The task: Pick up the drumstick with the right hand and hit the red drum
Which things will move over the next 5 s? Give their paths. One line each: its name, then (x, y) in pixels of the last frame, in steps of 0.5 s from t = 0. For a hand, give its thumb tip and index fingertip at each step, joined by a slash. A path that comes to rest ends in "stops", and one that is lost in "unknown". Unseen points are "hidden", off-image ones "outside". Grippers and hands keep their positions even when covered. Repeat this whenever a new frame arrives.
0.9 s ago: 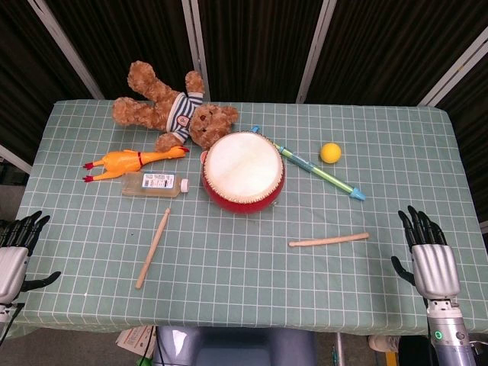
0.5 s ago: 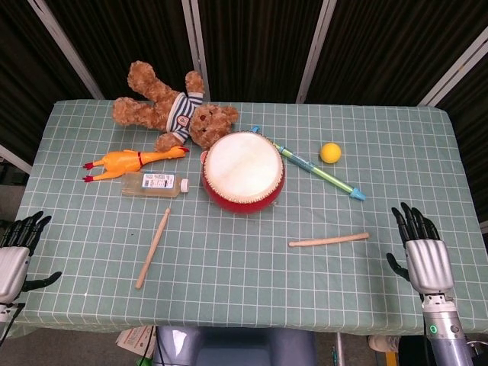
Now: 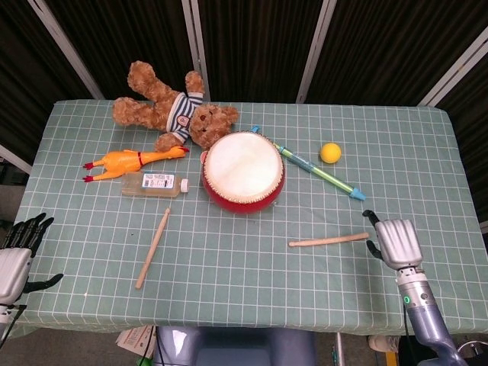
wooden drumstick: (329, 241) (329, 241) (329, 241) (329, 241) (326, 239) (334, 225) (343, 191) (323, 170) (303, 156) (272, 180) (281, 141)
right robot hand: (368, 241)/(364, 213) (358, 236)/(356, 227) (353, 238)/(351, 230) (352, 239)/(349, 232) (349, 240)/(348, 232) (359, 228)/(359, 221) (369, 200)/(371, 193) (348, 181)/(351, 174) (327, 170)/(329, 163) (299, 177)/(297, 169) (307, 153)/(308, 146)

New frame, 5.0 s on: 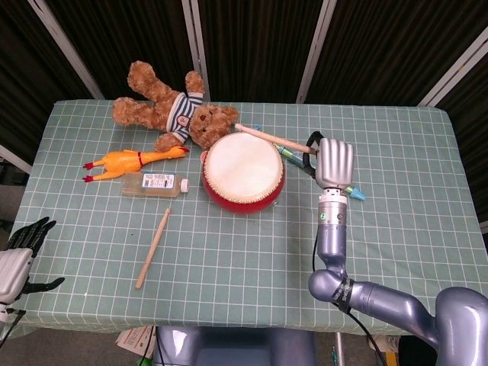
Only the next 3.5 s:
wooden drumstick: (281, 141) (301, 136) (289, 178) (294, 169) (335, 207) (335, 249) (339, 254) (336, 239)
right robot hand: (307, 153)/(308, 146) (322, 151)/(326, 144) (313, 174)/(311, 166) (324, 166)/(323, 158) (362, 210)/(361, 204) (361, 250)/(360, 243) (364, 258)/(364, 250) (367, 262)/(365, 232)

